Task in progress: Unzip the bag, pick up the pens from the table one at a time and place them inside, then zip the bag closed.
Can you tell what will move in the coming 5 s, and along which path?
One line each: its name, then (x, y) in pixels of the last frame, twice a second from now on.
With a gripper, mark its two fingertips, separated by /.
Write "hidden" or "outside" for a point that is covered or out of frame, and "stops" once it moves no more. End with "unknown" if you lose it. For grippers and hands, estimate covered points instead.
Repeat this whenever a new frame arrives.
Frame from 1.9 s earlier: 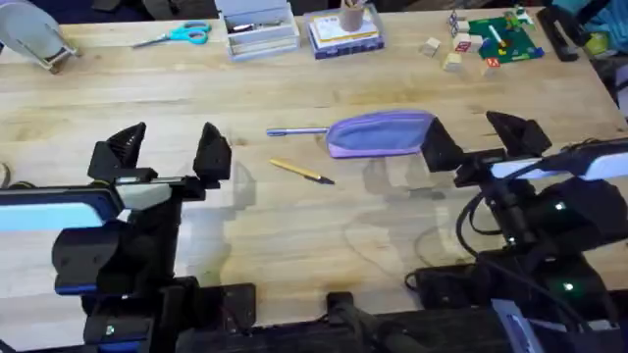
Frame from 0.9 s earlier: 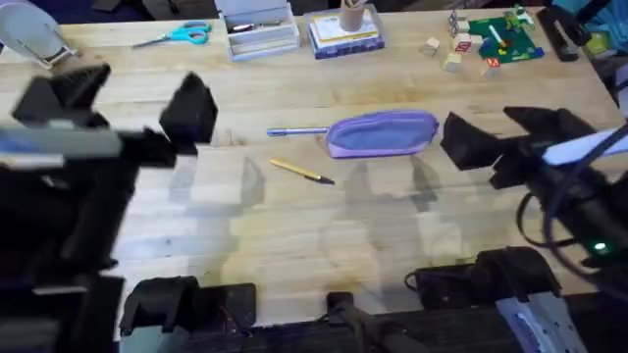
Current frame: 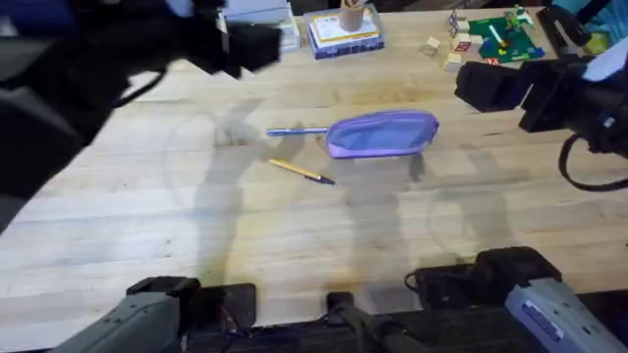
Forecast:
purple mesh zipper pouch: (381, 134) (381, 134) (381, 134) (382, 133) (383, 132) (383, 132) (383, 132) (383, 132) (383, 132) (384, 130) (392, 121)
robot's left gripper: outside/(279, 24) (334, 70)/(353, 113) (345, 106)/(359, 144) (346, 109)/(358, 141) (354, 125)/(354, 125) stops
robot's right gripper: (465, 66)/(524, 64) (465, 66)/(524, 64) (465, 66)/(524, 64) (465, 66)/(524, 64) (476, 83)/(536, 85) (446, 123)/(493, 113) (435, 144)/(468, 117) (428, 135)/(459, 106) (418, 137)/(442, 115) (425, 127)/(425, 127) (440, 107)/(440, 107)

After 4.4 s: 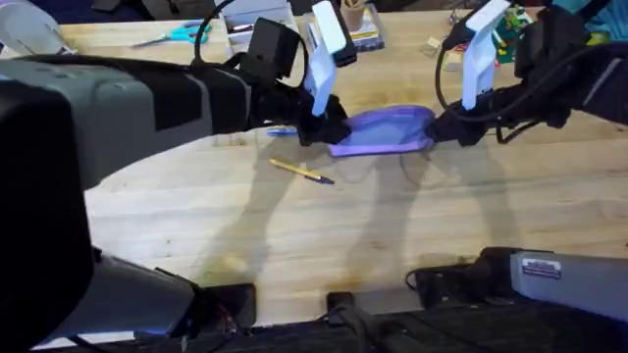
purple mesh zipper pouch: (383, 131) (390, 123) (398, 114) (391, 111) (381, 109) (393, 148) stops
robot's right gripper: (425, 128)/(426, 127) (436, 112)/(436, 112) (450, 90)/(450, 90) (417, 72)/(417, 71) (369, 76)/(369, 76) (430, 51)/outside (463, 52)/outside (470, 101)/(534, 47) (479, 145)/(533, 113) (459, 163)/(490, 127) (450, 168)/(471, 138)

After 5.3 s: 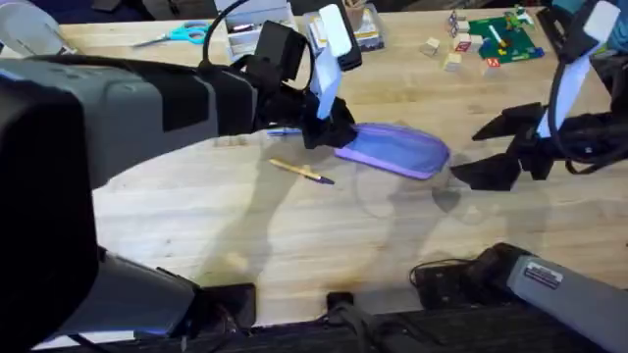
robot's left gripper: (360, 128)/(360, 128) (360, 128)/(360, 128) (360, 128)/(360, 128) (359, 127)/(359, 127) (358, 126)/(358, 126) (358, 126)/(358, 126) (355, 124)/(355, 124) (354, 123)/(354, 124) (354, 123)/(354, 124) (354, 122)/(355, 126) (344, 103)/(358, 140)
robot's right gripper: (451, 166)/(472, 136) (445, 165)/(462, 140) (437, 162)/(446, 146) (444, 152)/(444, 152) (460, 133)/(460, 133) (446, 126)/(446, 126) (398, 107)/(398, 107) (343, 112)/(343, 112) (342, 109)/(342, 108) (365, 125)/(379, 67) (380, 128)/(398, 66)

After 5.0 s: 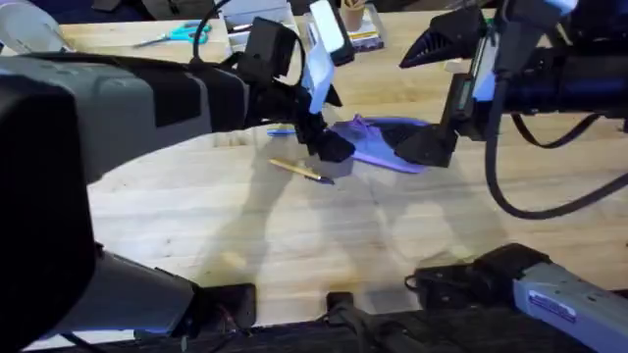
robot's left gripper: (344, 103)/(358, 140) (290, 59)/(314, 98) (265, 52)/(293, 89) (265, 52)/(293, 89) (265, 52)/(293, 89) (265, 52)/(293, 89) (265, 52)/(293, 89) (265, 52)/(293, 89) (292, 75)/(311, 118) (313, 99)/(325, 141) (309, 119)/(326, 154)
robot's right gripper: (380, 128)/(398, 66) (391, 120)/(421, 71) (397, 136)/(425, 95) (408, 118)/(408, 118) (399, 129)/(399, 129) (386, 141)/(386, 141) (379, 160)/(394, 127) (380, 160)/(395, 127) (400, 138)/(425, 91) (433, 128)/(479, 61) (428, 133)/(471, 64)

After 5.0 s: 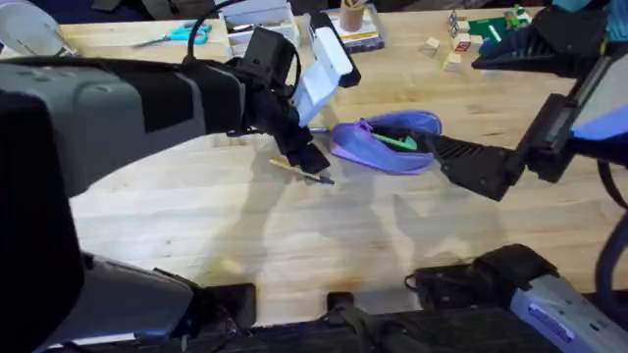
blue and silver pen: (298, 131) (298, 131) (298, 133) (299, 138) (298, 137) (292, 120) (334, 98) (394, 95) (435, 107) (421, 128) (410, 120)
robot's left gripper: (309, 119)/(326, 154) (299, 115)/(318, 147) (299, 115)/(319, 146) (308, 128)/(314, 138) (312, 133)/(312, 133) (304, 120)/(304, 120) (328, 81)/(328, 82) (407, 92)/(407, 93) (445, 105)/(445, 105) (434, 126)/(434, 126) (423, 118)/(423, 118)
robot's right gripper: (428, 133)/(471, 64) (427, 134)/(470, 65) (427, 134)/(470, 65) (427, 134)/(470, 65) (427, 134)/(470, 65) (427, 134)/(470, 65) (427, 134)/(470, 65) (442, 141)/(494, 65) (451, 158)/(505, 80) stops

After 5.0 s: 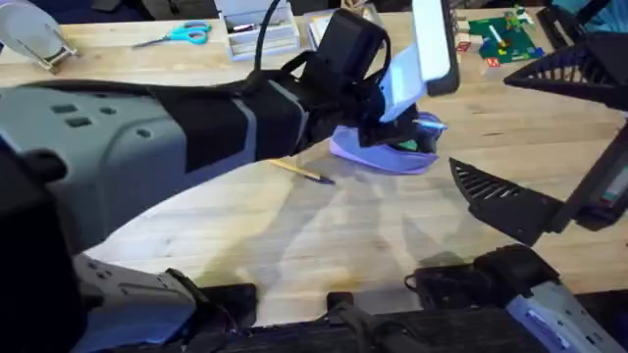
blue and silver pen: (410, 120) (436, 113) hidden hidden hidden hidden hidden hidden hidden hidden hidden
robot's left gripper: (423, 118)/(423, 118) (443, 108)/(443, 108) (413, 118)/(413, 118) (400, 133)/(401, 135) (398, 103)/(414, 146) (343, 85)/(366, 130) (300, 104)/(312, 153) (294, 113)/(304, 162) (296, 128)/(294, 177) (300, 135)/(298, 179) (306, 150)/(302, 189)

